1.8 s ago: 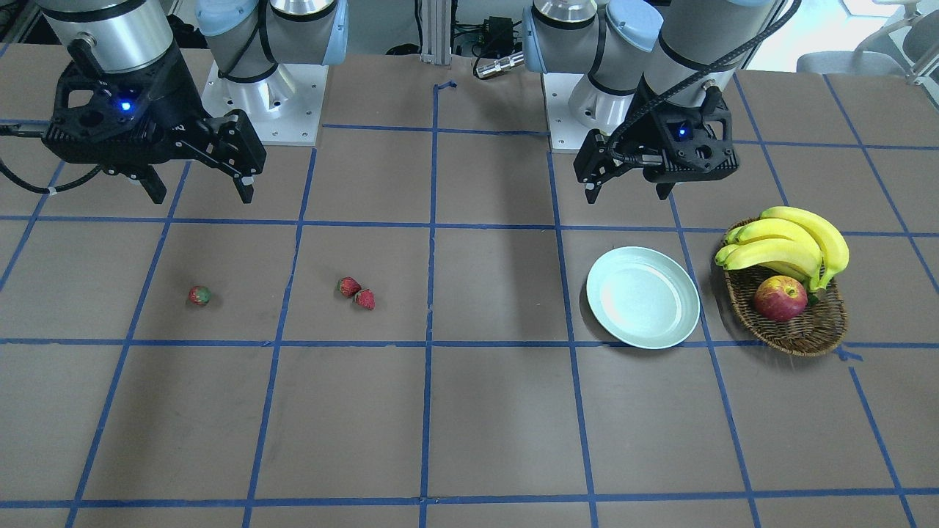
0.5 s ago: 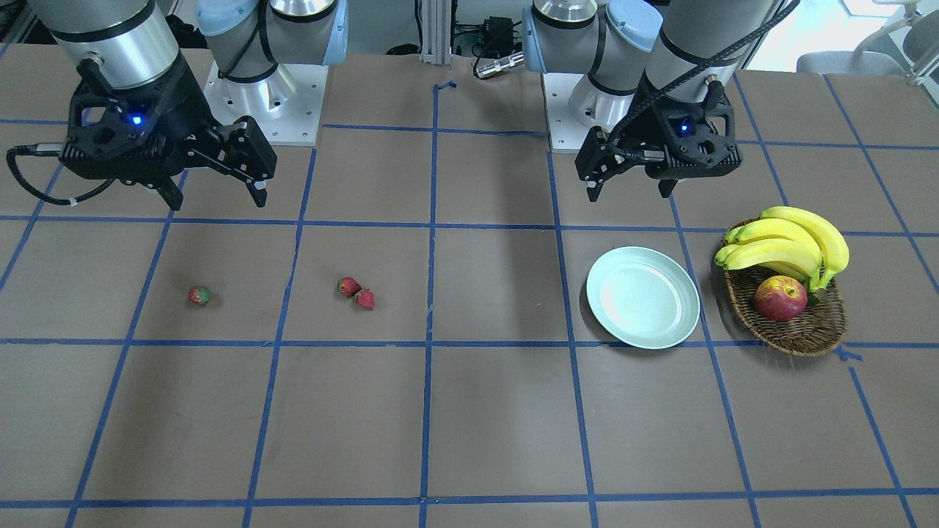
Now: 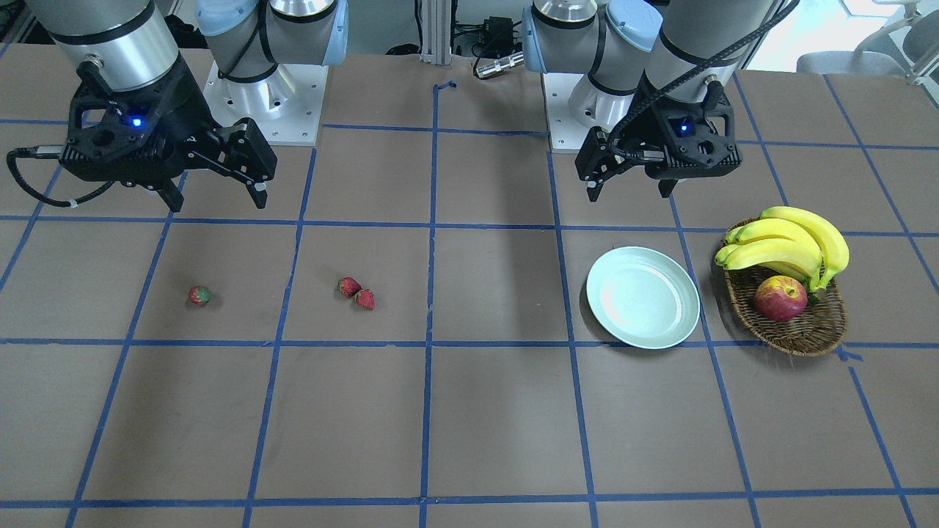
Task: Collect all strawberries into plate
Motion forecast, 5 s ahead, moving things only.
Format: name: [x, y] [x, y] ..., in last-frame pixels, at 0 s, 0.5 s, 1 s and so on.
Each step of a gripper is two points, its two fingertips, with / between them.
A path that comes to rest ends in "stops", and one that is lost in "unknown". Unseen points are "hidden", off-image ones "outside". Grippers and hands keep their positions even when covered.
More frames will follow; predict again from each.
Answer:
red strawberry: [364, 299] [364, 299] [364, 299] [364, 299] hidden hidden hidden [383, 302] [418, 296] [458, 289] [491, 283]
robot's right gripper: [258, 205]/[180, 207] [260, 204]/[184, 206] [306, 225]/[236, 231] [369, 286]/[312, 304] [382, 292]/[335, 316] [384, 289]/[345, 310] [377, 291]/[355, 303] [382, 296]/[367, 303] [463, 284]/[447, 288] [500, 276]/[484, 279] [505, 271]/[458, 273]

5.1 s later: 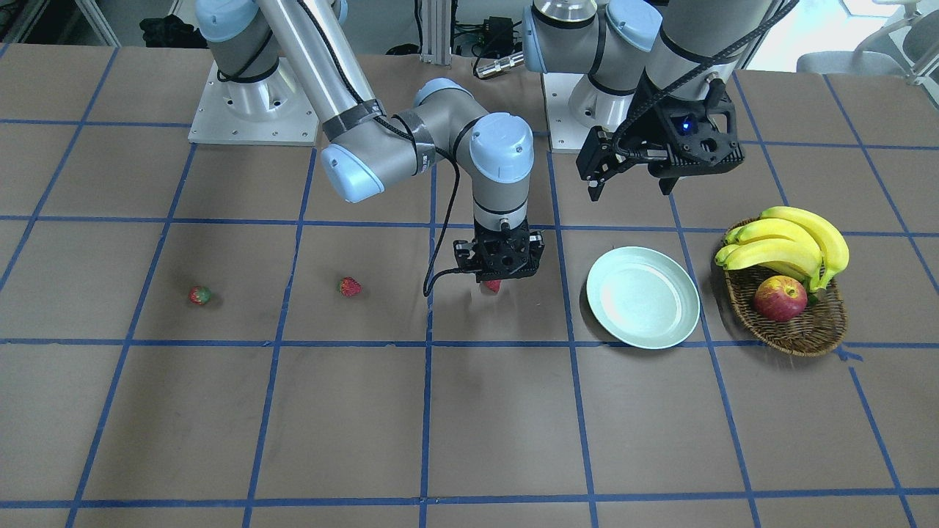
red strawberry: [348, 287] [348, 287] [348, 287] [348, 287] [348, 287] [348, 287] [348, 287] [348, 287] [391, 284] [440, 281] [469, 279]
robot's right gripper: [495, 273]/[446, 274] [383, 280]/[331, 275] [354, 279]/[303, 277] [361, 282]/[311, 280] [362, 289]/[318, 288] [365, 288]/[322, 287] [360, 289]/[329, 288] [356, 291]/[336, 291] [387, 292]/[366, 291] [460, 279]/[440, 278] [479, 278]/[460, 276]

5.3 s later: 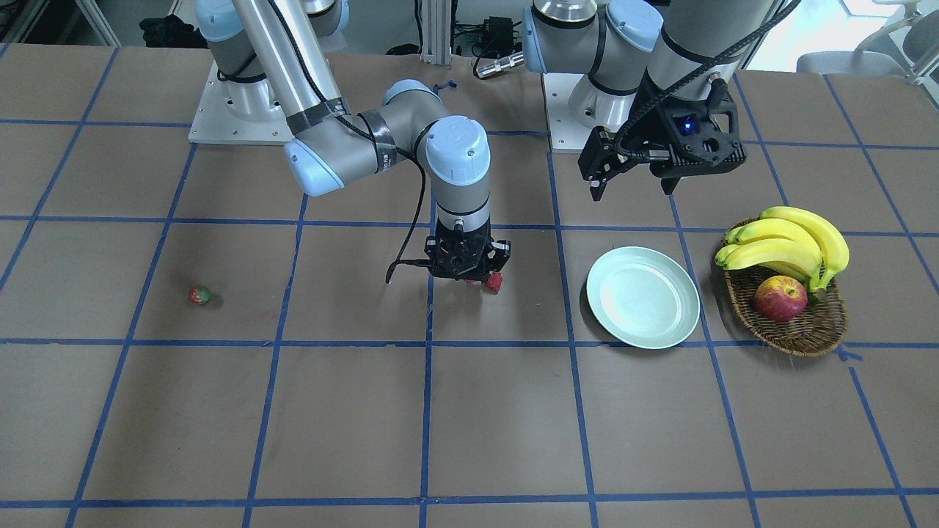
robot's right gripper: [488, 275]/[449, 272] [418, 274]/[364, 271] [261, 292]/[203, 289] [221, 298]/[169, 291] [223, 305]/[176, 297] [216, 299]/[182, 293] [211, 297]/[188, 293] [209, 298]/[188, 295] [291, 297]/[269, 295] [382, 300]/[362, 298] [463, 317]/[443, 314]

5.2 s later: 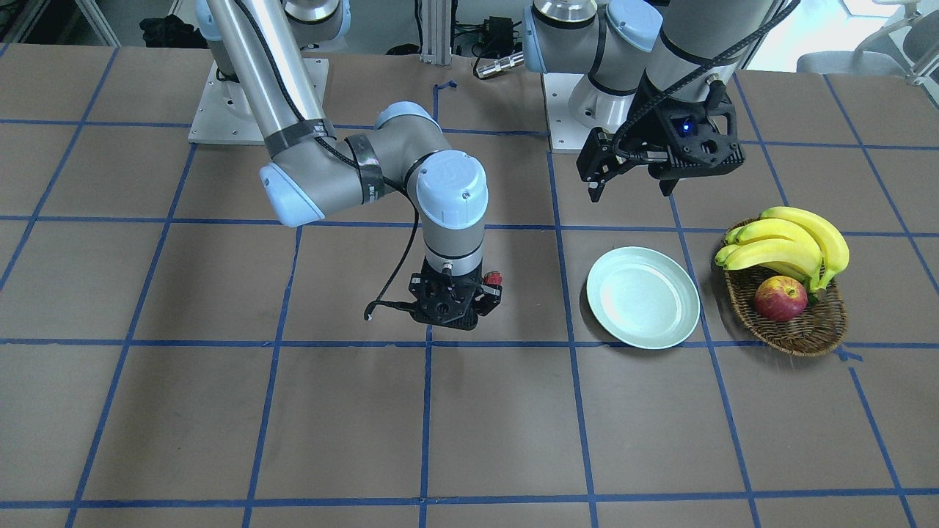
robot's left gripper: [659, 192]/[595, 197] [660, 191]/[596, 197] [660, 191]/[596, 197] [660, 191]/[596, 197] [659, 201]/[596, 207] [629, 270]/[573, 279] [596, 319]/[547, 333] [567, 337]/[519, 351] [548, 333]/[502, 345] [537, 329]/[503, 337] [516, 333]/[516, 334]
robot's right gripper: [479, 323]/[459, 320] [489, 318]/[468, 314] [503, 309]/[456, 299] [426, 273]/[369, 264] [283, 250]/[217, 245] [259, 208]/[179, 209] [266, 200]/[181, 204] [268, 201]/[185, 205] [267, 201]/[183, 205] [270, 202]/[187, 207] [272, 204]/[190, 209]

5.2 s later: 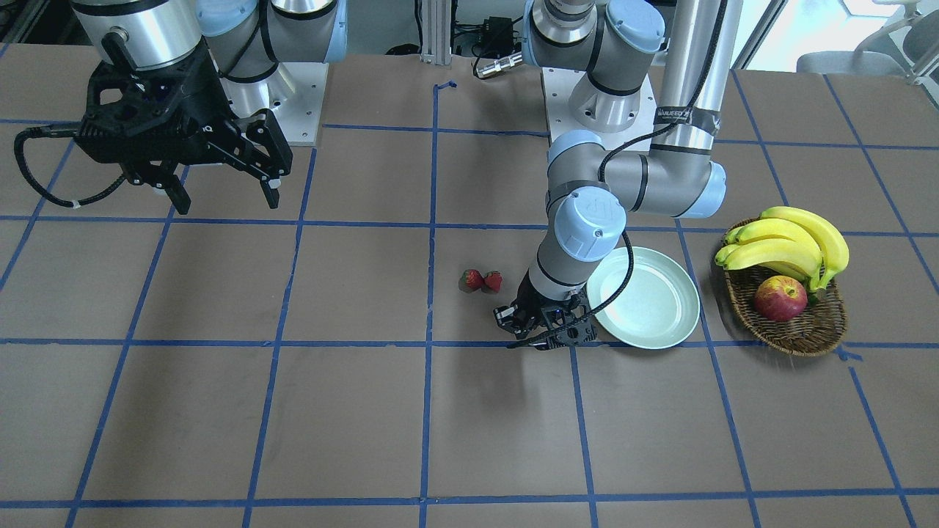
red strawberry with green cap: hidden hidden [516, 323] [521, 321] [539, 320] [561, 319] [620, 305] [654, 300] [657, 306] [659, 312] [660, 314]
robot's left gripper: [517, 334]/[517, 334] [525, 337]/[517, 339] [538, 313]/[500, 322] [538, 308]/[495, 318] [521, 316]/[504, 321] [565, 312]/[546, 318] [640, 296]/[621, 301] [659, 289]/[633, 295] [662, 286]/[614, 299] [595, 280]/[548, 301] [544, 272]/[507, 300]
robot's right gripper: [273, 204]/[191, 209] [275, 204]/[194, 210] [276, 205]/[196, 210] [277, 206]/[197, 211] [278, 206]/[198, 212] [280, 207]/[200, 213] [279, 207]/[200, 213] [279, 208]/[200, 213] [280, 208]/[200, 213] [285, 207]/[206, 213] [288, 209]/[210, 215]

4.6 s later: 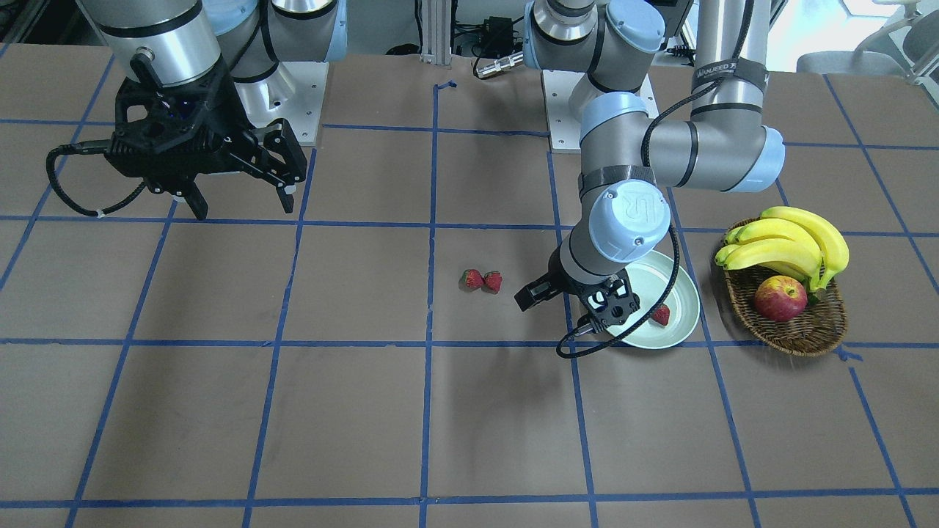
red strawberry: [491, 282] [491, 282] [491, 282] [493, 282] [501, 285] [508, 288] [531, 293] [598, 301] [642, 309] [641, 316] [639, 323]
robot's left gripper: [575, 277]/[531, 301] [536, 271]/[500, 300] [524, 269]/[492, 299] [517, 261]/[484, 290] [510, 264]/[486, 284] [506, 273]/[493, 282] [539, 290]/[525, 300] [620, 298]/[606, 308] [644, 292]/[629, 301] [655, 279]/[612, 302] [578, 282]/[533, 302]

